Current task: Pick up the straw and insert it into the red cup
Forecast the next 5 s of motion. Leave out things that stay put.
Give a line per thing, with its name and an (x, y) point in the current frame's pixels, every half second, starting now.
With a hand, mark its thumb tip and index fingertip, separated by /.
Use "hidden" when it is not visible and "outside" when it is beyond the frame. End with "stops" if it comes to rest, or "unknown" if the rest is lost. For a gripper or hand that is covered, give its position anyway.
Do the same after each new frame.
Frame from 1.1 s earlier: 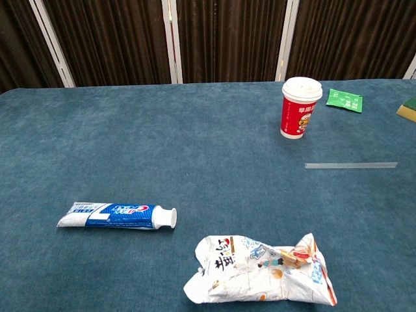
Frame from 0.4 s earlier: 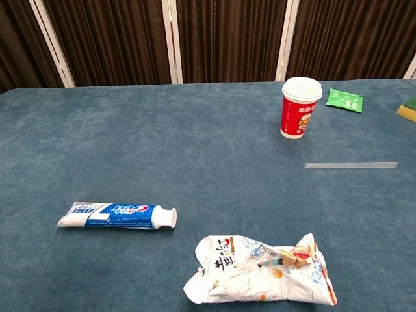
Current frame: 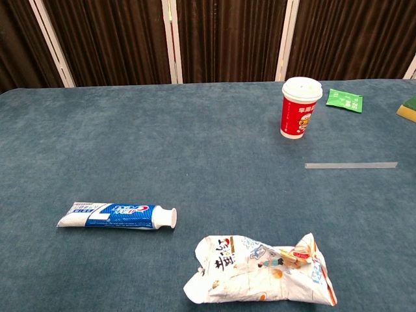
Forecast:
translucent plastic straw: (351, 166) (351, 166) (351, 166) (351, 166) (351, 166) (351, 166) (352, 167) (352, 168) (343, 144) (334, 64) (348, 13)
five-fingered robot hand: outside (404, 111)/(393, 86) (365, 144)/(359, 125) (357, 160)/(353, 143) (352, 169)/(351, 156) (351, 171)/(352, 161) (349, 172)/(349, 163) (346, 172)/(348, 164) (338, 147)/(339, 140) (334, 67)/(332, 61) (347, 3)/(341, 8)

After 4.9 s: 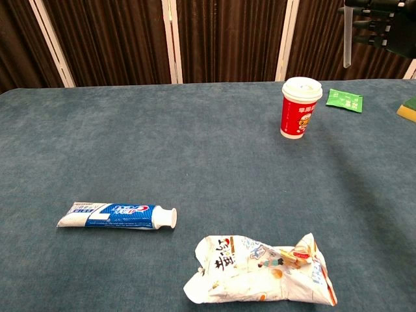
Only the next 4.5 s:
translucent plastic straw: (348, 16) (346, 3) (333, 18) (323, 32) (317, 37) (315, 39) (314, 48) (307, 89) stops
five-fingered robot hand: (346, 3)/(340, 10) (350, 1)/(345, 0) (333, 11)/(334, 10) (323, 27)/(325, 26) (315, 35)/(318, 34) (312, 39)/(315, 38) (311, 46)/(315, 44) (317, 51)/(322, 44) (350, 30)/(357, 14) (379, 35)/(397, 12)

